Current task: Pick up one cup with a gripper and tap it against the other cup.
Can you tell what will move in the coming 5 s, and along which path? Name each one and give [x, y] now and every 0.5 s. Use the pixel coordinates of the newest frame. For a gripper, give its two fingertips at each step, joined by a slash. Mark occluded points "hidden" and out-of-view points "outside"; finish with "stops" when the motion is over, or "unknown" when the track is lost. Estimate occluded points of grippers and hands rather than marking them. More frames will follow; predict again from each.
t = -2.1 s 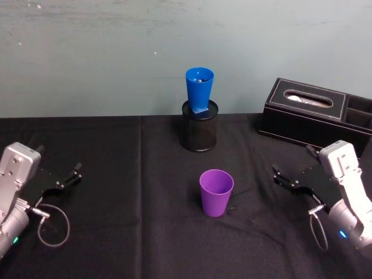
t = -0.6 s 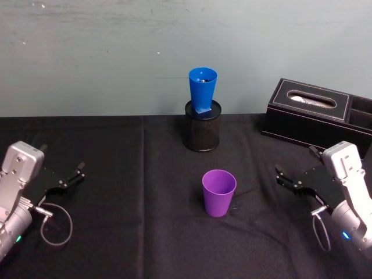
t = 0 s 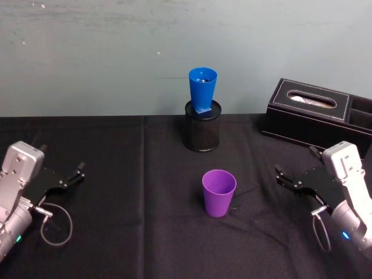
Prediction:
robot's right gripper: [278, 165]/[310, 147] [286, 161]/[318, 145] [269, 203]/[294, 180] [238, 218]/[260, 192] [220, 206]/[242, 180] [208, 199]/[231, 176] [203, 197]/[226, 174] [202, 195]/[225, 172] [204, 192]/[222, 175] stops

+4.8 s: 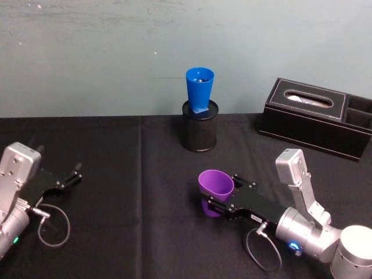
purple plastic cup: [215, 192] [215, 192] [213, 176] [213, 155] [214, 148] [214, 149] [214, 149] [214, 149] [214, 149] [213, 139] [202, 104]
robot's right gripper: [205, 191]/[222, 175] [205, 191]/[222, 175] [201, 172]/[218, 156] [199, 151]/[216, 135] [199, 146]/[217, 129] [199, 146]/[217, 130] [199, 146]/[217, 130] [199, 146]/[217, 130] [199, 146]/[217, 130] [199, 136]/[217, 121] [189, 97]/[207, 83]

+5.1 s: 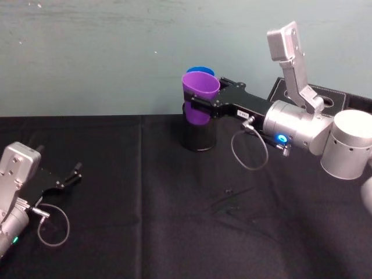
purple plastic cup: [200, 96] [202, 89] [199, 86] [199, 85] [202, 83] [204, 80] [205, 78] stops
robot's right gripper: [189, 91]/[207, 78] [191, 83]/[210, 73] [188, 78]/[206, 69] [189, 78]/[207, 69] [192, 75]/[211, 67] [193, 73]/[212, 65] [192, 70]/[210, 62] stops

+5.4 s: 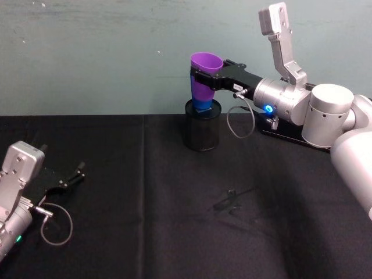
purple plastic cup: [206, 76] [206, 76] [206, 76] [205, 76] [202, 80] [201, 96] [203, 123] [206, 149] [208, 154] [210, 153] [211, 156]
robot's right gripper: [192, 68]/[211, 60] [192, 68]/[211, 60] [192, 68]/[211, 60] [192, 68]/[211, 60] [189, 72]/[207, 64] [191, 88]/[209, 77] [198, 122]/[214, 108] [197, 152]/[211, 134] stops

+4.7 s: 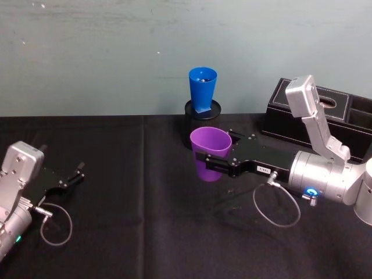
purple plastic cup: [210, 153] [212, 158] [213, 162] [215, 168] [217, 176] [218, 182] [217, 187] stops
robot's right gripper: [197, 151]/[212, 133] [197, 151]/[212, 133] [197, 155]/[212, 138] [203, 167]/[219, 151] [205, 176]/[221, 161] [206, 181]/[221, 165] [205, 186]/[221, 170] [205, 187]/[220, 171] [203, 191]/[224, 168] [203, 190]/[224, 168] [203, 187]/[224, 165]

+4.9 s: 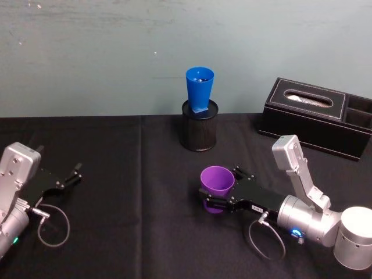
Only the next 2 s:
robot's right gripper: [203, 190]/[224, 167] [215, 157]/[240, 137] [251, 153]/[284, 140] [251, 161]/[283, 148] [252, 160]/[284, 147]

